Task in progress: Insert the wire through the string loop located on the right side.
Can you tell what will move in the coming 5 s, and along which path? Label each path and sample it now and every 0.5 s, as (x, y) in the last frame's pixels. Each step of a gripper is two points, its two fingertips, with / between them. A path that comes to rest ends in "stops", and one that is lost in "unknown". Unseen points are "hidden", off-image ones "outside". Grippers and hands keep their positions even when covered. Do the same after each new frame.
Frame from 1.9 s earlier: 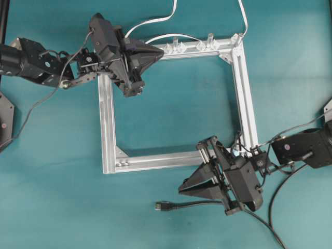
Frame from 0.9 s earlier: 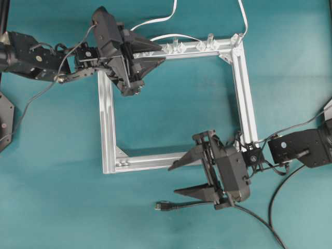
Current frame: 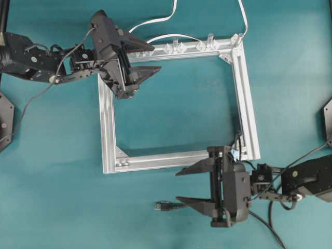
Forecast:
black USB cable: (243, 209) (243, 209) (243, 209) (243, 209) (243, 209) (243, 209) (242, 209) (243, 209) (245, 209) (247, 208) (252, 206)
robot's left gripper: (151, 45)/(161, 72) (151, 49)/(160, 75) (149, 55)/(157, 82) (146, 57)/(154, 84) (146, 57)/(154, 84) (146, 58)/(154, 84) (145, 59)/(153, 85) (146, 61)/(154, 88) (149, 61)/(157, 88) (151, 66)/(158, 93) (151, 67)/(158, 94)
robot's right gripper: (178, 201)/(178, 172) (175, 211)/(174, 181) (175, 216)/(175, 188) (176, 221)/(175, 194) (175, 221)/(174, 195) (173, 207)/(173, 203) (174, 207)/(173, 203) (174, 208)/(174, 203) (177, 210)/(176, 206) (178, 212)/(178, 207) (184, 208)/(184, 203)

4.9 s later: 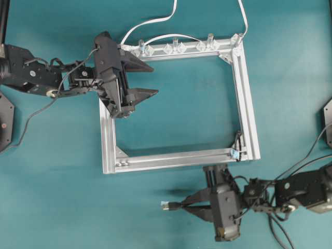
black USB cable: (251, 206) (264, 201) (276, 196) (284, 190) (285, 184) (285, 181) (285, 180) (285, 180) (285, 180) (287, 181) (289, 182)
robot's left gripper: (151, 67)/(158, 94) (153, 67)/(160, 94) (155, 66)/(161, 94) (155, 66)/(162, 94) (157, 66)/(164, 94) (159, 65)/(166, 93) (159, 65)/(166, 93) (159, 65)/(166, 93) (160, 65)/(167, 92) (163, 64)/(170, 92) (167, 77)/(172, 105)
robot's right gripper: (182, 209)/(182, 204) (202, 198)/(201, 194) (227, 190)/(226, 186) (246, 178)/(246, 174) (267, 167)/(266, 162) (278, 158)/(277, 153) (276, 148)/(275, 144) (276, 148)/(275, 144) (276, 148)/(275, 144) (275, 150)/(274, 146) (257, 152)/(257, 148)

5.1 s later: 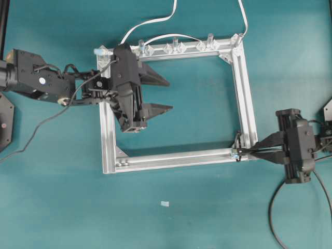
robot's left gripper: (168, 82)/(172, 111) (167, 93)/(170, 122) (168, 99)/(170, 129) (164, 134)/(163, 165) (174, 141)/(173, 171) (210, 136)/(211, 164) (228, 137)/(230, 166) (233, 143)/(235, 162) (231, 146)/(231, 157) stops
robot's right gripper: (252, 153)/(252, 148) (243, 152)/(243, 147) (241, 151)/(240, 147) (241, 151)/(240, 147) (241, 151)/(240, 147) (241, 152)/(241, 148) (241, 152)/(241, 148) (241, 152)/(241, 148) (241, 151)/(241, 147) (242, 152)/(241, 147) (245, 165)/(243, 134)

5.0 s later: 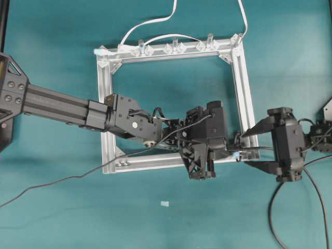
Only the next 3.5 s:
black USB cable: (288, 184) (279, 184) (258, 179) (243, 174) (228, 169) (226, 167) stops
robot's left gripper: (230, 146)/(231, 156) (211, 147)/(211, 157) (167, 154)/(167, 164) (137, 155)/(135, 166) (97, 156)/(96, 166) (87, 157)/(86, 167) (91, 153)/(88, 182) (83, 147)/(79, 179)

